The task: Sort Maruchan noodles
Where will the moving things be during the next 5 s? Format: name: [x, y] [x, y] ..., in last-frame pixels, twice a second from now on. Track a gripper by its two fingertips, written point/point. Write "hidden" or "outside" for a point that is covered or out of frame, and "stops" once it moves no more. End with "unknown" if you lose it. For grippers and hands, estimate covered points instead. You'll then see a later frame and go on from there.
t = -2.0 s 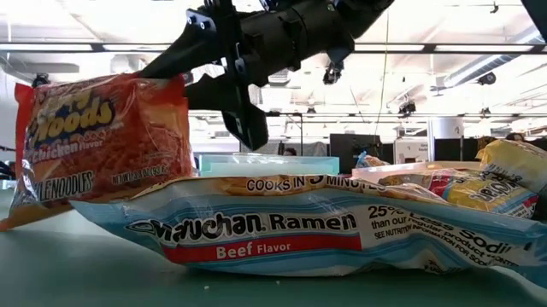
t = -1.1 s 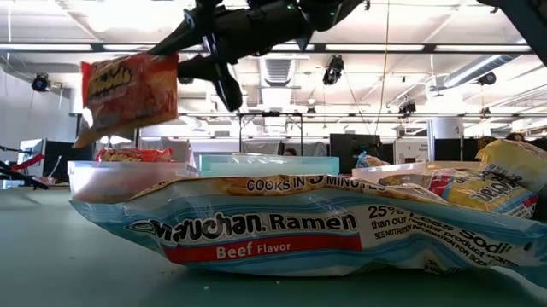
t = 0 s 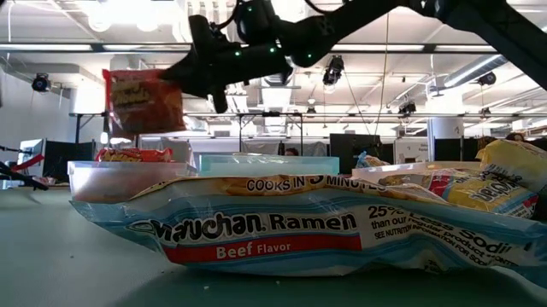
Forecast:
red Saucy Noods chicken packet: [144, 101] [144, 125] [143, 148] stops
robot's left gripper: outside [28, 119]/[38, 119] [9, 122]/[21, 122] [11, 121]/[23, 121] [76, 92]/[84, 91] [127, 88]/[133, 86] [147, 97]/[152, 96] [173, 156]/[177, 156] [236, 165]/[240, 163] [305, 35]/[312, 23] [374, 83]/[398, 65]
robot's right gripper: [163, 76]/[166, 83] [159, 97]/[163, 103] [163, 123]/[167, 127] [163, 121]/[171, 129] [194, 112]/[203, 122] [228, 72]/[234, 80] [299, 50]/[303, 62] [360, 59]/[367, 76] [383, 70]/[389, 90] [436, 83]/[431, 107] [452, 114]/[436, 140]

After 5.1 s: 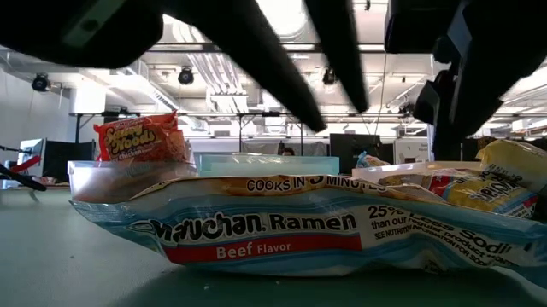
blue and yellow Maruchan beef packet: [312, 225] [349, 191] [373, 177] [374, 178] [374, 179] [338, 173] [302, 167] [273, 162] [269, 152] [299, 136] [325, 148]
robot's left gripper: [329, 117]/[352, 104] [303, 297]/[305, 297] [321, 263]/[321, 263] [317, 266]/[317, 266] [308, 269]/[308, 269] [281, 250]/[281, 250] [263, 236]/[263, 236] [282, 183]/[282, 183] [226, 74]/[226, 74] [179, 16]/[179, 16] [211, 52]/[211, 52]
robot's right gripper: [461, 125]/[443, 150] [461, 126]/[442, 151] [430, 128]/[418, 150] [402, 84]/[393, 120] [395, 114]/[382, 161] [387, 149]/[376, 184] [343, 126]/[340, 141] [326, 135]/[326, 135] [315, 121]/[315, 121] [309, 81]/[309, 81] [326, 124]/[326, 125]

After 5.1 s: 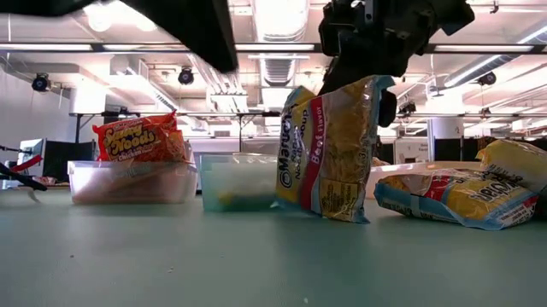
blue and yellow Maruchan beef packet: [330, 150] [330, 150] [330, 150] [333, 152] [345, 155] [362, 163] [366, 165] [371, 167] [376, 167] [378, 157] [378, 141]
robot's left gripper: [229, 70]/[229, 70] [290, 160]/[290, 160] [298, 212]/[298, 212] [313, 215]/[313, 215] [314, 206]/[314, 206] [316, 198]/[316, 198] [321, 195]/[321, 195] [320, 194]/[320, 194] [314, 181]/[314, 181] [304, 131]/[304, 131] [289, 105]/[289, 105]
robot's right gripper: [329, 127]/[329, 127] [335, 117]/[335, 117] [334, 118]/[334, 118] [338, 105]/[341, 124] [344, 110]/[349, 134] [365, 115]/[372, 137] [363, 133]/[371, 157] [365, 138]/[370, 155] [370, 131]/[373, 145] [379, 101]/[380, 117] [358, 81]/[361, 91]

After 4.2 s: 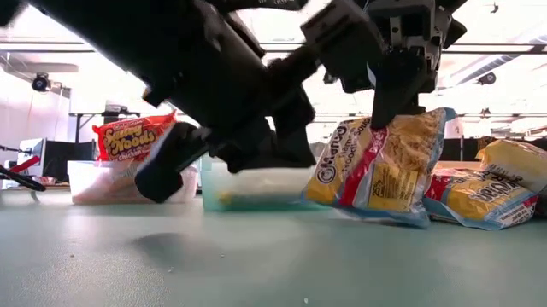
blue and yellow Maruchan beef packet: [378, 166] [378, 150] [378, 134] [380, 128] [385, 136] [389, 149] [393, 164] [397, 177] stops
robot's left gripper: [311, 161]/[311, 161] [303, 117]/[303, 117] [277, 104]/[277, 104] [223, 89]/[223, 89] [214, 120]/[214, 120] [230, 119]/[230, 119] [234, 119]/[234, 119] [234, 122]/[234, 122] [268, 146]/[268, 146] [257, 185]/[257, 185] [235, 196]/[235, 196]
robot's right gripper: [377, 130]/[379, 143] [371, 73]/[372, 89] [361, 89]/[365, 97] [382, 110]/[386, 114] [388, 115]/[392, 118] [396, 136]/[397, 137] [404, 150]/[404, 148] [406, 146]/[410, 142] [379, 128]/[384, 135] [381, 122]/[384, 129] [389, 116]/[391, 123]

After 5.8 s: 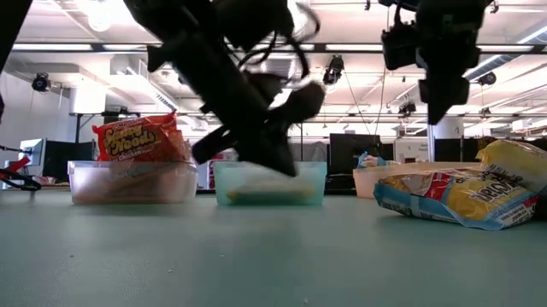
blue and yellow Maruchan beef packet: [456, 199] [456, 199] [456, 199] [456, 199] [419, 197] [352, 195] [323, 194] stops
yellow Maruchan ramen packet: [523, 171] [523, 171] [523, 171] [527, 169] [497, 175] [431, 188] [392, 188] stops
light blue Maruchan ramen packet: hidden hidden hidden hidden hidden [510, 195] [494, 195] stops
robot's left gripper: [293, 174]/[293, 174] [342, 136]/[342, 136] [362, 112]/[362, 111] [378, 77]/[378, 77] [380, 72]/[380, 72] [378, 78]/[378, 78] [365, 112]/[365, 112] [401, 92]/[401, 92] [398, 136]/[398, 136] [366, 171]/[366, 171] [330, 218]/[330, 218]
robot's right gripper: [431, 113]/[431, 123] [484, 112]/[482, 123] outside outside outside [420, 175]/[423, 176] [435, 139]/[435, 146] [469, 154]/[460, 155] [468, 196]/[456, 192] [465, 195]/[455, 193] [465, 146]/[455, 149]

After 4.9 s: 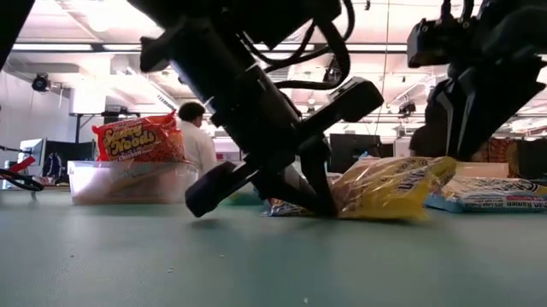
yellow Maruchan ramen packet: [389, 188] [391, 188] [397, 191] [400, 182] [403, 172] [403, 172] [403, 172] [403, 172] [403, 172] [402, 173] [401, 176]
robot's left gripper: [333, 215]/[333, 215] [329, 238]/[329, 238] [367, 196]/[367, 196] [391, 171]/[391, 171] [386, 226]/[386, 226] [380, 232]/[380, 232] [380, 234]/[380, 234] [378, 235]/[378, 235] [377, 240]/[377, 240] stops
robot's right gripper: [464, 155]/[454, 157] [437, 137]/[433, 138] [436, 145]/[433, 147] [435, 145]/[432, 147] [425, 144]/[424, 145] [426, 138]/[423, 149] [423, 94]/[422, 117] [416, 87]/[418, 114] [437, 93]/[440, 124] [430, 124]/[434, 151] [393, 162]/[401, 183]

